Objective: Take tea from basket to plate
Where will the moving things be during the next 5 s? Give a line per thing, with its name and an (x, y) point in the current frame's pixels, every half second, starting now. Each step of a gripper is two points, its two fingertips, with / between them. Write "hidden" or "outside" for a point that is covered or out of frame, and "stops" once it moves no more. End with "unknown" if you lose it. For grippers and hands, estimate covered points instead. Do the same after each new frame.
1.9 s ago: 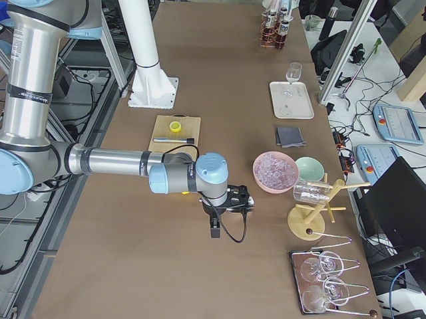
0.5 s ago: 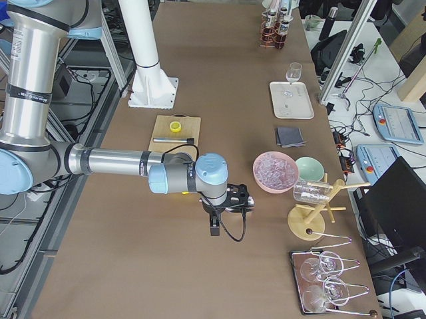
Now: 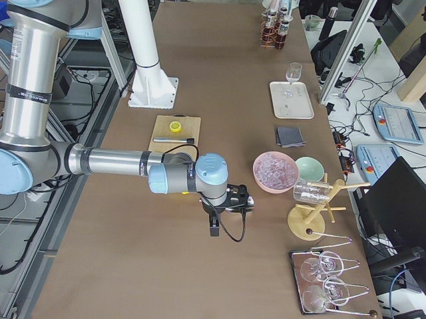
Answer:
robot's left gripper: outside/(227, 1) outside/(227, 0) outside/(227, 0) outside/(227, 0) outside/(227, 0) outside/(227, 0) outside outside outside outside outside

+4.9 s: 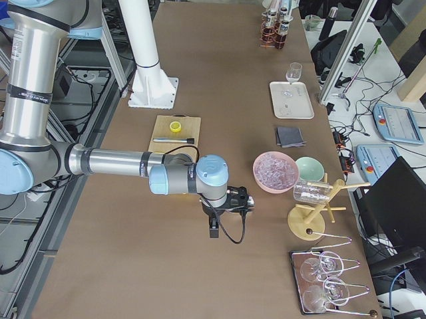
copper wire basket: (274, 32) (274, 32) (274, 32) (273, 32) (273, 31) (267, 32) (259, 33) (251, 34) (242, 45) (233, 57) (226, 67)
tea bottle with white cap: (282, 33) (282, 33) (282, 33) (282, 33) (282, 33) (277, 34) (268, 35) (259, 37) hidden hidden hidden
tea bottle with white cap: (269, 27) (269, 27) (269, 27) (269, 27) (269, 27) (263, 27) (255, 27) (246, 27) (237, 39) (229, 52) (221, 63)
tea bottle with white cap: (280, 22) (280, 22) (280, 22) (280, 22) (281, 22) (276, 22) (269, 23) (261, 23) (253, 34) (244, 46) (237, 56)
robot's left gripper: outside outside outside (276, 1)/outside (279, 1)/(283, 1) outside outside (263, 0)/outside (252, 8)/(256, 7) (240, 23)/(244, 22) (231, 38)/(235, 37)
robot's right gripper: (215, 210)/(215, 234) (213, 214)/(213, 237) (213, 214)/(212, 237) (213, 213)/(212, 237) (215, 204)/(216, 227) (220, 187)/(223, 209) (233, 150)/(241, 169) (240, 104)/(252, 120) (236, 75)/(251, 88) (234, 73)/(250, 83) (235, 72)/(252, 80)

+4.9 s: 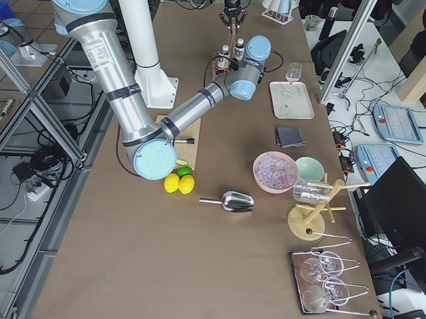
copper wire basket: (227, 66) (224, 72) (222, 77) (221, 80) stops
tea bottle with white cap: (222, 62) (219, 67) (215, 72) (214, 73) stops
tea bottle with white cap: (238, 54) (235, 60) (232, 65) (231, 67) stops
robot's left gripper: (233, 34)/(237, 34) (227, 44)/(231, 43) (226, 47)/(230, 46) (225, 49)/(229, 48) stops
robot's right gripper: (235, 72)/(252, 81) (233, 70)/(251, 76) (232, 73)/(251, 79) (233, 77)/(252, 82) (239, 92)/(257, 96) (240, 89)/(258, 94) (238, 86)/(256, 91) (237, 83)/(254, 88) (228, 76)/(245, 80) (214, 68)/(230, 73) (225, 71)/(242, 74)

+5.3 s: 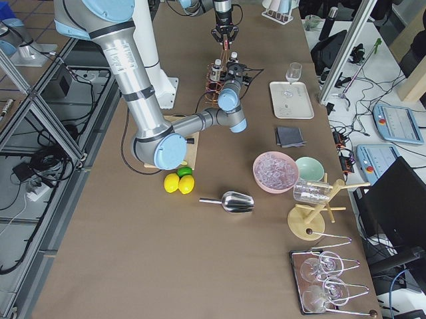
copper wire basket: (221, 83) (221, 83) (221, 83) (221, 83) (221, 83) (222, 83) (224, 81) (228, 77) (232, 72) (245, 57) (259, 40)
tea bottle with white cap: hidden hidden hidden hidden hidden hidden (271, 66) (281, 76) (294, 89) (293, 93) (291, 95)
tea bottle with white cap: (215, 76) (215, 76) (215, 76) (215, 76) (215, 76) (216, 76) (218, 75) (222, 71) (226, 65) (239, 50) (254, 33)
tea bottle with white cap: (232, 68) (232, 68) (232, 68) hidden hidden hidden (235, 68) (238, 64) (242, 59) (254, 45) (268, 30)
robot's left gripper: (225, 51)/(229, 51) (225, 51)/(229, 51) (225, 51)/(229, 51) (225, 51)/(229, 50) (225, 51)/(229, 51) (225, 51)/(229, 51) (226, 49)/(230, 49) (230, 42)/(234, 42) (235, 37)/(239, 36) (246, 28)/(250, 27) (273, 1)/(277, 0)
robot's right gripper: (229, 71)/(246, 75) (225, 70)/(241, 73) (226, 72)/(241, 75) (229, 73)/(238, 75) (235, 69)/(241, 70) (246, 51)/(252, 53) (266, 45)/(273, 48) (290, 60)/(296, 63) (299, 70)/(305, 72) (299, 72)/(304, 74) (295, 76)/(300, 78)

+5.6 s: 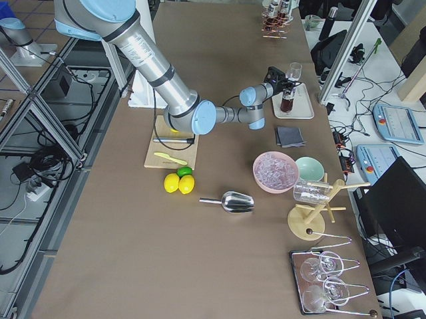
tea bottle with white cap: (271, 15) (271, 17) (271, 18) (273, 23) stops
tea bottle with white cap: (283, 13) (283, 14) (283, 16) (285, 20) stops
robot's left gripper: outside outside outside outside outside outside outside outside outside/(237, 1) stops
robot's right gripper: (291, 80)/(295, 82) (288, 77)/(297, 82) (294, 68)/(309, 74) (297, 74)/(313, 81) (287, 88)/(300, 99) (263, 113)/(273, 127) (237, 152)/(245, 170) (228, 193)/(232, 215) (230, 206)/(234, 229) (234, 206)/(236, 230) (234, 209)/(235, 233)

